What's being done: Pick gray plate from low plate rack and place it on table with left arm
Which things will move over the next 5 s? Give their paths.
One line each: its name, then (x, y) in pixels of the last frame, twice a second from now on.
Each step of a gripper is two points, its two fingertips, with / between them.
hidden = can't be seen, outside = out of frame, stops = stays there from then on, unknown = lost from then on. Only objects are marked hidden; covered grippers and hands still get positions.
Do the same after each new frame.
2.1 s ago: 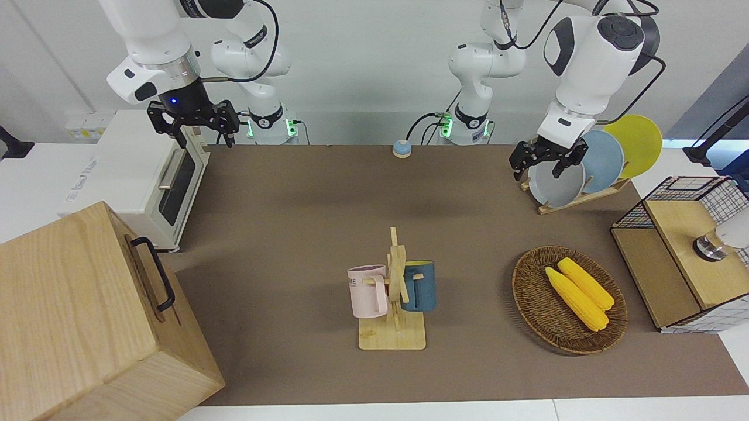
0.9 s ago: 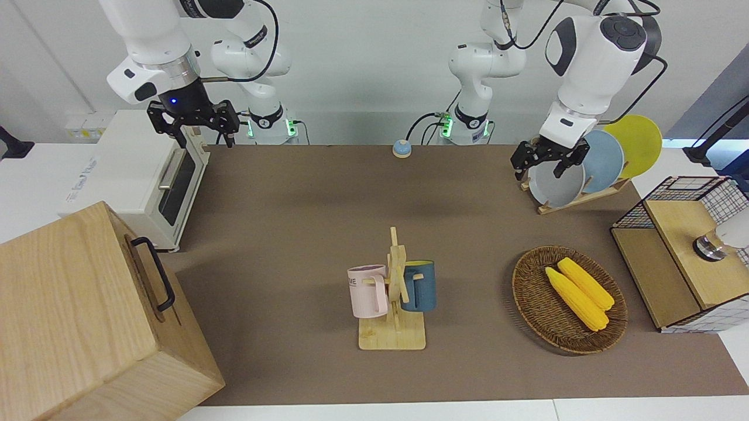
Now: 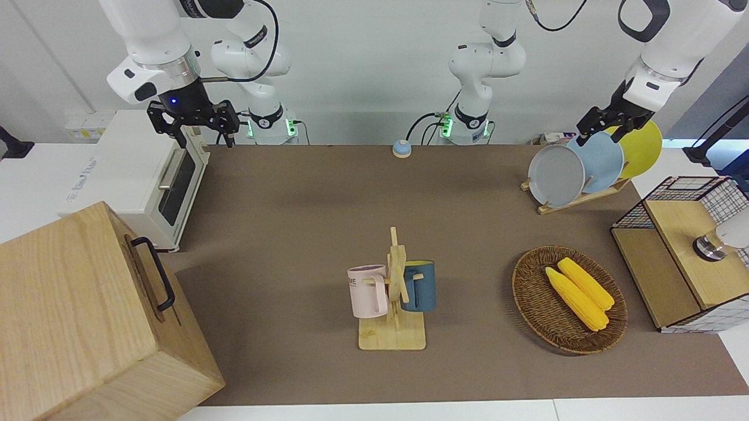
gray plate: (556, 177) (556, 177) (556, 177) (556, 177) (556, 177) (556, 177) (556, 176) (556, 176) (563, 161) (572, 144) (562, 136)
robot's left gripper: (581, 142)/(613, 139) (583, 139)/(616, 134) (575, 146)/(607, 141) (562, 155)/(593, 150) (556, 165)/(585, 160) (554, 165)/(582, 161) (565, 166)/(568, 165) (565, 165)/(567, 165) (575, 152)/(577, 151) (580, 128)/(582, 128) (563, 124)/(565, 123)

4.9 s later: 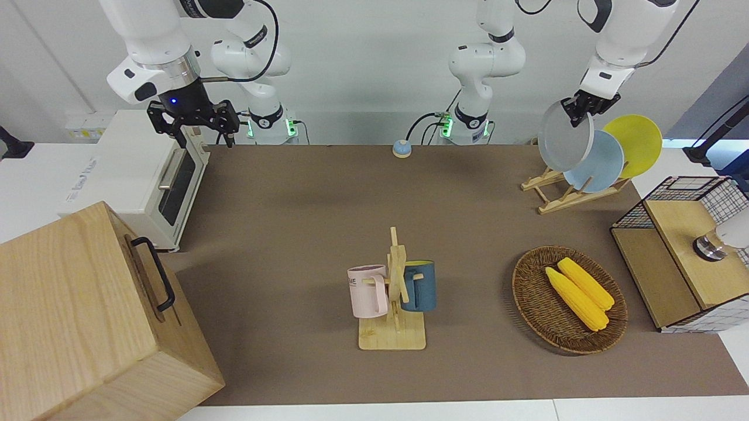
gray plate: (565, 136) (540, 137) (514, 140) (500, 152) (495, 162) (489, 173) (484, 180) (480, 184) (479, 187) (480, 191) (479, 195)
robot's left gripper: (568, 123)/(570, 123) (537, 125)/(539, 125) (521, 135)/(522, 135) (510, 151)/(512, 151) (506, 165)/(507, 166) (498, 174)/(499, 174) (492, 180)/(493, 180) (489, 180)/(491, 181) (486, 177)/(498, 182) (487, 175)/(504, 183) (495, 176)/(516, 183)

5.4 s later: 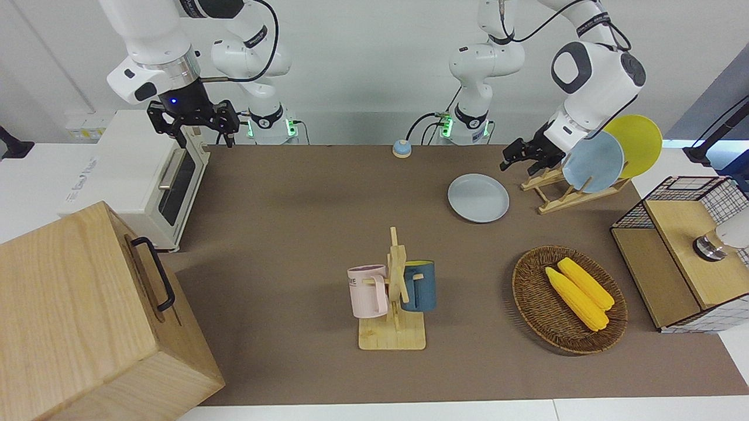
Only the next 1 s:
robot's left gripper: (503, 169)/(528, 173) (516, 152)/(549, 150) (531, 139)/(567, 136)

